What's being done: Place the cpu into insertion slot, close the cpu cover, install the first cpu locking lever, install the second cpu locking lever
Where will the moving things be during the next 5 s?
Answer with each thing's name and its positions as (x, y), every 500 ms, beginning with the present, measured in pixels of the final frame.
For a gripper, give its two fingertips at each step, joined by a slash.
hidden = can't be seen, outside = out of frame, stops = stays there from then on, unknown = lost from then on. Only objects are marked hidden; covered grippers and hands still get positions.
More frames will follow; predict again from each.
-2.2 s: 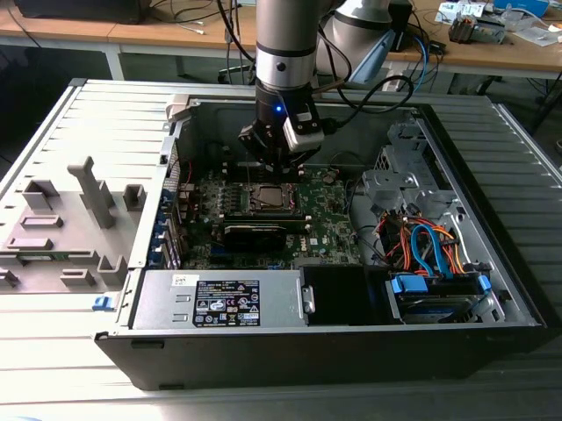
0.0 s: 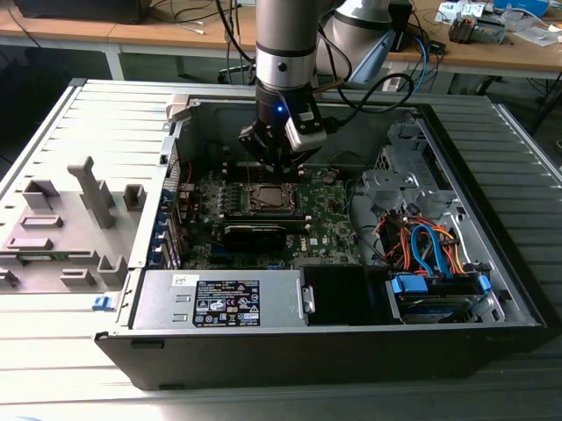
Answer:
gripper: (278, 183)/(278, 183) (278, 183)/(278, 183) (278, 183)/(278, 183) (278, 183)/(278, 183) (279, 183)/(278, 183) (279, 183)/(278, 183) (278, 180)/(278, 180) (279, 180)/(278, 180) (270, 178)/(270, 178) stops

